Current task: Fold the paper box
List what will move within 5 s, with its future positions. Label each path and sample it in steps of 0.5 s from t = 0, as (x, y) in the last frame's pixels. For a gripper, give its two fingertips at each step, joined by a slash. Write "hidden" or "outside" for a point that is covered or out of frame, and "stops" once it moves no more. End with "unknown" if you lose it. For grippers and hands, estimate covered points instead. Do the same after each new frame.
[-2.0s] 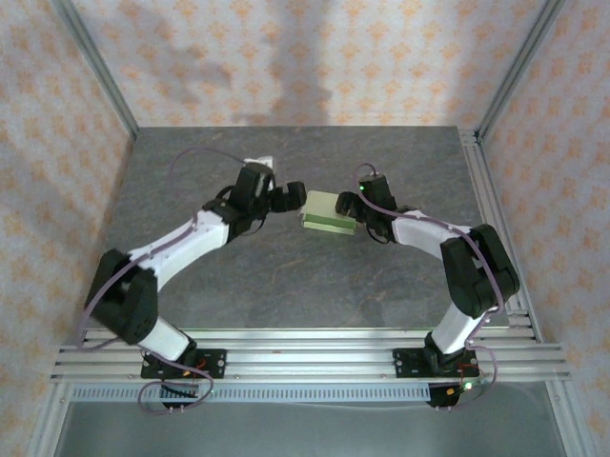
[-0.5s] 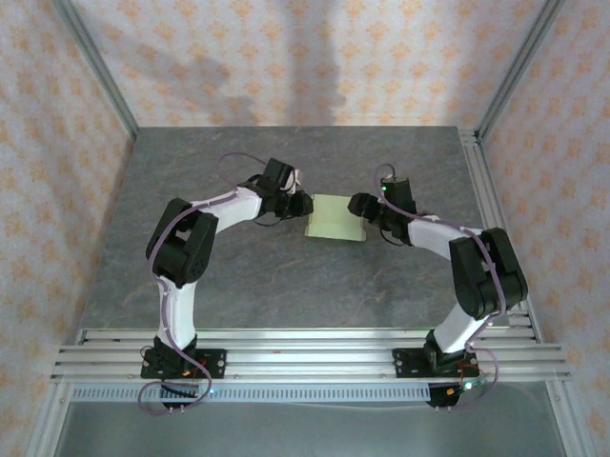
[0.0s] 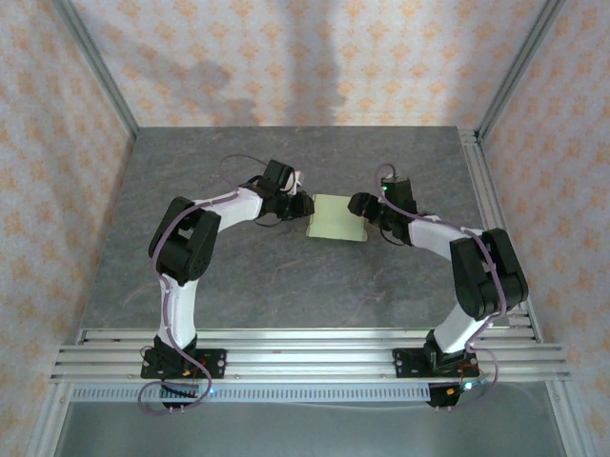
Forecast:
light green paper box: (337, 218) (335, 208) (334, 206) (337, 202) (345, 190) (349, 184) (348, 185) (346, 197) (346, 201) (347, 210) (343, 222)
robot's left gripper: (309, 211)/(313, 210) (307, 209)/(307, 209) (307, 210)/(307, 210) (291, 214)/(312, 210) (287, 181)/(317, 199) (305, 180)/(323, 211) (319, 180)/(330, 211) (324, 192)/(330, 214) (326, 199)/(329, 213) (325, 207)/(328, 221) (315, 226)/(317, 240)
robot's right gripper: (353, 203)/(371, 212) (349, 201)/(370, 211) (347, 193)/(356, 201) (350, 194)/(357, 200) (366, 180)/(372, 187) (382, 170)/(384, 179) (376, 183)/(377, 193) (375, 193)/(376, 203) (375, 192)/(377, 204) (385, 185)/(394, 207) (392, 197)/(412, 207)

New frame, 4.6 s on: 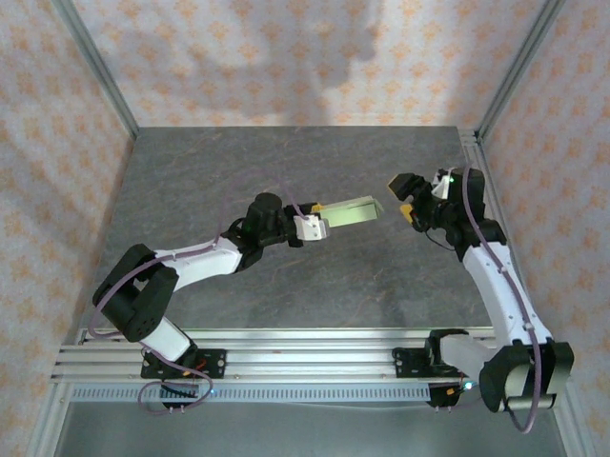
light green paper box: (347, 212) (343, 224) (338, 237) (337, 239) (337, 239) (335, 239) (335, 240) (336, 239) (336, 236) (336, 231) (336, 228)
robot's left gripper: (324, 211)/(327, 225) (314, 230)/(317, 244) (316, 241)/(317, 254) (316, 240)/(317, 252) (316, 240)/(317, 252) (316, 240)/(317, 253) (315, 239)/(318, 252) (311, 233)/(317, 256) (295, 216)/(313, 244) (283, 209)/(310, 221) (298, 204)/(322, 207)
robot's right gripper: (390, 185)/(401, 206) (390, 198)/(411, 206) (373, 224)/(388, 219) (367, 227)/(375, 224) (368, 223)/(368, 223) (365, 221)/(365, 221) (365, 221)/(365, 221) stops

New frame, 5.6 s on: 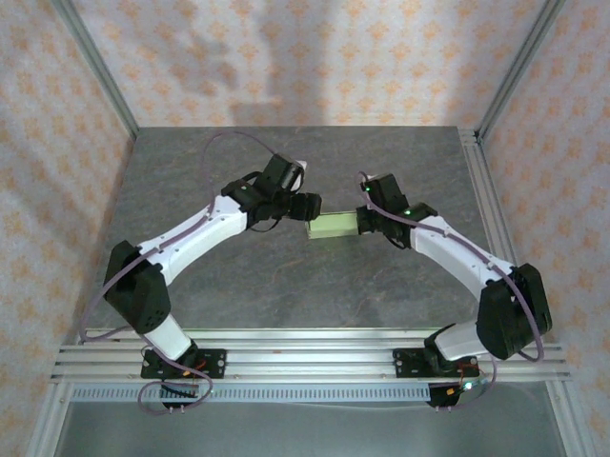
robot's left gripper: (292, 202)/(315, 206) (297, 211)/(312, 213) (299, 207)/(312, 210) (290, 206)/(314, 212) (294, 210)/(310, 215) (304, 207)/(314, 210) (307, 210)/(313, 211) (309, 210)/(312, 211) (311, 212)/(312, 212) stops

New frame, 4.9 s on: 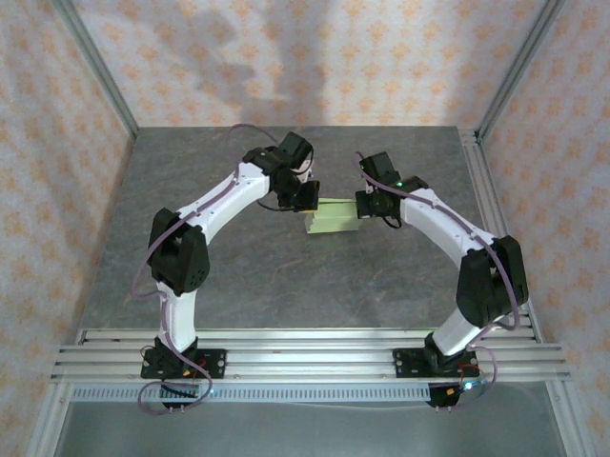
robot's left gripper: (314, 208)/(314, 208) (315, 207)/(315, 207) (312, 215)/(312, 214) (305, 217)/(318, 215) (300, 203)/(324, 196) (302, 207)/(314, 202) (301, 212)/(312, 208) (305, 211)/(312, 208) (296, 217)/(317, 209) (302, 216)/(310, 212) (296, 214)/(313, 210)
robot's right gripper: (369, 206)/(369, 206) (370, 205)/(370, 205) (367, 206)/(367, 206) (366, 206)/(366, 206) (365, 205)/(365, 205) (365, 205)/(365, 205) (353, 206)/(374, 205) (355, 199)/(366, 202) stops

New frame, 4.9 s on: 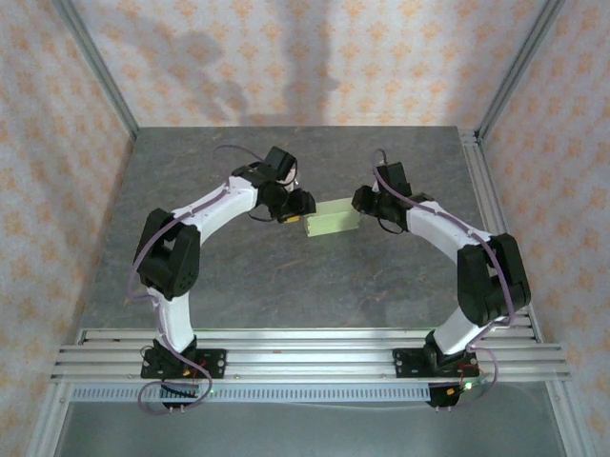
robot's left gripper: (299, 216)/(312, 212) (307, 176)/(336, 191) (329, 194)/(340, 219) (327, 201)/(330, 214) (322, 191)/(325, 205) (315, 188)/(317, 212) (315, 195)/(322, 227) (259, 184)/(285, 204) (200, 203)/(234, 209) (187, 211)/(220, 211) (185, 209)/(219, 208)
robot's right gripper: (357, 200)/(363, 202) (368, 187)/(391, 196) (375, 208)/(399, 213) (373, 215)/(397, 218) (373, 217)/(397, 220) (373, 217)/(397, 219) (372, 215)/(397, 217) (381, 204)/(413, 206) (398, 206)/(432, 208) (411, 215)/(443, 222) (414, 207)/(446, 216)

